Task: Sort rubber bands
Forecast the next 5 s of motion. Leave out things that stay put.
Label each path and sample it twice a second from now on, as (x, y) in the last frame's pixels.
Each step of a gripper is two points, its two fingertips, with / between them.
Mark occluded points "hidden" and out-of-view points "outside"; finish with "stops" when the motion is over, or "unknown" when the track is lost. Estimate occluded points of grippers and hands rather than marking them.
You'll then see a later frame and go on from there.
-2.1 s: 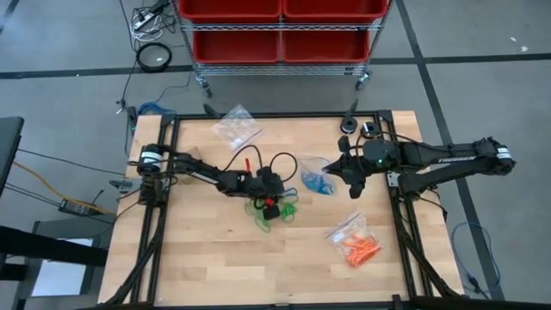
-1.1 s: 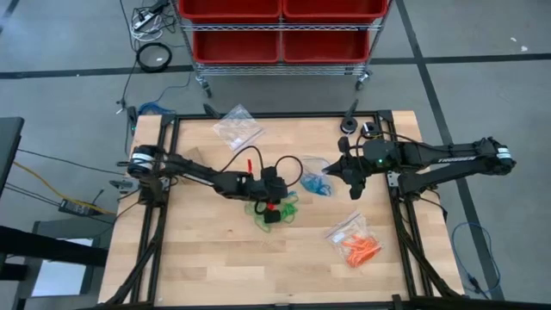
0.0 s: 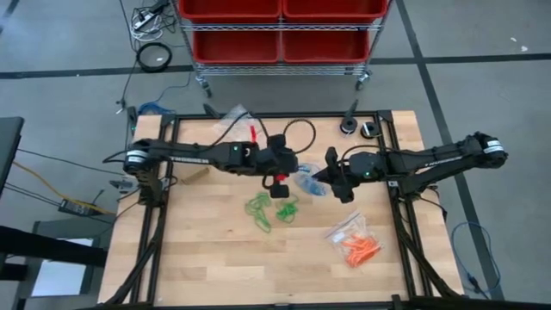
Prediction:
blue rubber band: (300, 171) (302, 174) (303, 178) (301, 179) (298, 175) (297, 175) (296, 179) (295, 195) stops
clear bag of blue rubber bands: (312, 178) (312, 179) (312, 180) (308, 179) (304, 174) (302, 174) (301, 177) (300, 192) stops
robot's left gripper: (294, 165)/(294, 165) (295, 169)/(295, 169) (294, 162)/(295, 175) (257, 152)/(261, 165) (247, 158)/(248, 171) (248, 159)/(248, 172) (252, 151)/(253, 164) (261, 164)/(262, 174) (270, 176)/(269, 186) (279, 179)/(276, 189) (277, 186)/(273, 196)
robot's right gripper: (313, 178)/(313, 178) (313, 178)/(313, 178) (312, 177)/(312, 177) (309, 175)/(309, 175) (308, 168)/(308, 168) (308, 163)/(308, 163) (308, 172)/(308, 172) (310, 191)/(310, 191) (311, 189)/(311, 189) stops

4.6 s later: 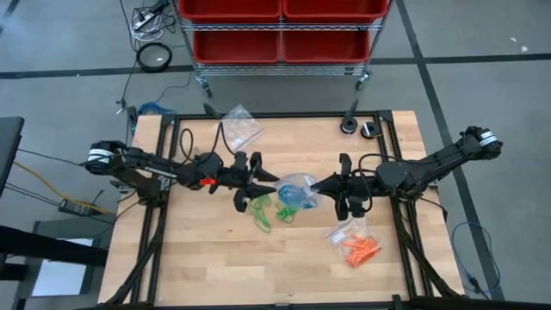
blue rubber band: (293, 194) (294, 194) (295, 194) (296, 195) (296, 195) (296, 195) (296, 195) (297, 195) (295, 196) (289, 205) (284, 213)
clear bag of blue rubber bands: (297, 190) (298, 190) (300, 190) (300, 189) (300, 189) (301, 189) (302, 189) (302, 189) (301, 190) (295, 199) (291, 206)
robot's left gripper: (279, 180)/(276, 190) (277, 186)/(273, 195) (278, 177)/(275, 187) (283, 176)/(280, 186) (285, 175)/(283, 184) (285, 176)/(283, 183) (284, 175)/(283, 182) (285, 181)/(284, 183) (284, 183)/(284, 184) (284, 198)/(284, 198) (284, 195)/(284, 195)
robot's right gripper: (311, 189)/(311, 189) (311, 186)/(311, 186) (311, 186)/(311, 186) (311, 185)/(311, 185) (311, 185)/(311, 185) (311, 185)/(311, 185) (311, 185)/(311, 185) (311, 185)/(311, 185) (311, 182)/(311, 182) (313, 185)/(313, 183) (316, 199)/(316, 199)

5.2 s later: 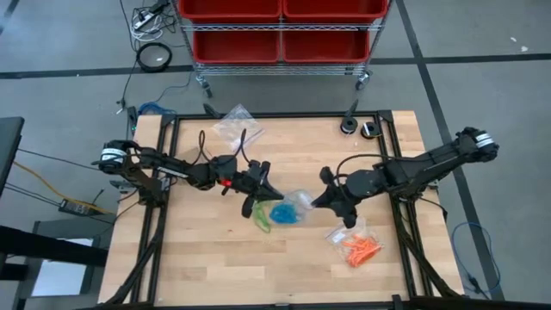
blue rubber band: (283, 214) (283, 212) (283, 211) (282, 210) (284, 210) (285, 212) (280, 204) (280, 197) (283, 205) stops
clear bag of blue rubber bands: (290, 208) (289, 207) (287, 206) (285, 206) (286, 205) (287, 207) (282, 200) (282, 195) (284, 200) stops
robot's right gripper: (312, 206)/(312, 205) (310, 211)/(310, 211) (316, 211)/(316, 211) (318, 201)/(314, 197) (304, 202)/(297, 192) (290, 197)/(287, 186) (291, 199)/(288, 189) (293, 197)/(291, 188) (292, 195)/(291, 189) (292, 197)/(291, 192) (294, 197)/(293, 196)

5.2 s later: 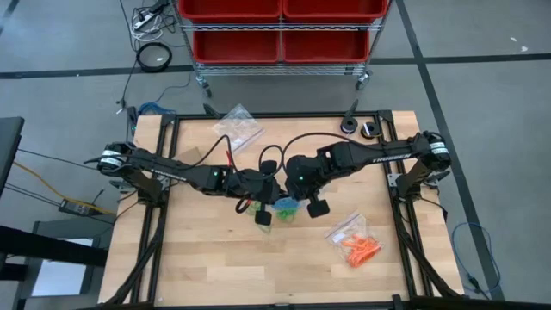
blue rubber band: (286, 203) (281, 203) (277, 202) (274, 200) (271, 198) (269, 200) (268, 197) (270, 199) stops
clear bag of blue rubber bands: (288, 200) (285, 199) (283, 198) (281, 197) (279, 195) (278, 197) (276, 195) (277, 196) stops
robot's left gripper: (290, 196)/(290, 196) (289, 195)/(289, 195) (285, 190)/(285, 191) (282, 190)/(282, 190) (281, 189)/(281, 189) (282, 190)/(282, 190) (278, 192)/(278, 192) (279, 191)/(279, 191) (280, 191)/(280, 191) (278, 194)/(278, 194) (278, 195)/(278, 196)
robot's right gripper: (296, 196)/(296, 196) (304, 196)/(304, 196) (316, 194)/(316, 194) (324, 186)/(324, 186) (311, 200)/(308, 193) (299, 198)/(296, 188) (296, 192)/(293, 182) (289, 198)/(286, 188) (292, 198)/(289, 188) (293, 198)/(291, 193) (293, 198)/(292, 198)

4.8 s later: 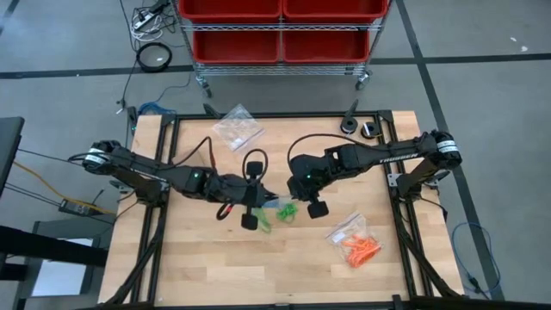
blue rubber band: (268, 201) (269, 205) (294, 207) (313, 179) (347, 206) (365, 236) (364, 248) (358, 238) (355, 232) (355, 227) (355, 226)
clear bag of blue rubber bands: (275, 200) (277, 201) (294, 201) (319, 175) (352, 201) (367, 229) (364, 239) (357, 232) (354, 226) (353, 219) (353, 218)
robot's left gripper: (278, 196)/(278, 196) (278, 195)/(278, 196) (277, 189)/(276, 204) (268, 193)/(268, 207) (268, 199)/(269, 211) (270, 201)/(272, 213) (283, 208)/(285, 219) (284, 211)/(285, 223) (277, 199)/(280, 212) (248, 165)/(254, 177) (239, 154)/(244, 165)
robot's right gripper: (293, 199)/(292, 196) (293, 197)/(293, 197) (299, 190)/(299, 190) (319, 174)/(319, 174) (358, 201)/(358, 201) (383, 237)/(383, 237) (371, 233)/(371, 233) (361, 217)/(361, 216) (363, 218)/(362, 209) (341, 192)/(341, 181) (311, 175)/(312, 164)

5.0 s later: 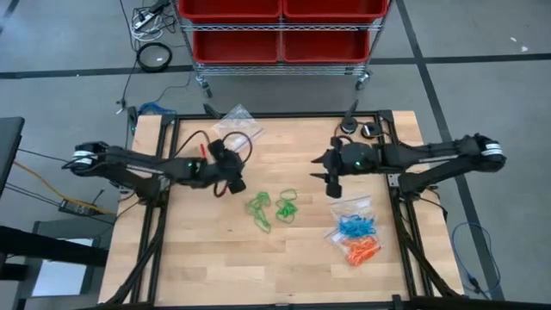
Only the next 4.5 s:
empty clear zip bag: (238, 128) (238, 128) (238, 128) (239, 128) (252, 138) (266, 160) (269, 178) (268, 189) (267, 192) (265, 195)
robot's left gripper: (239, 154)/(244, 165) (242, 146)/(247, 155) (241, 142)/(247, 150) (242, 140)/(243, 141) (257, 150)/(257, 150) (263, 164)/(263, 164) (265, 181)/(265, 181) (268, 184)/(268, 184) (266, 187)/(266, 187) (267, 191)/(267, 191)
robot's right gripper: (311, 175)/(312, 164) (295, 183)/(295, 172) (292, 183)/(291, 173) (289, 188)/(289, 178) (288, 181)/(288, 171) (284, 192)/(282, 182) (284, 185)/(281, 176) (278, 198)/(274, 191) (276, 195)/(272, 187) (278, 193)/(274, 186)

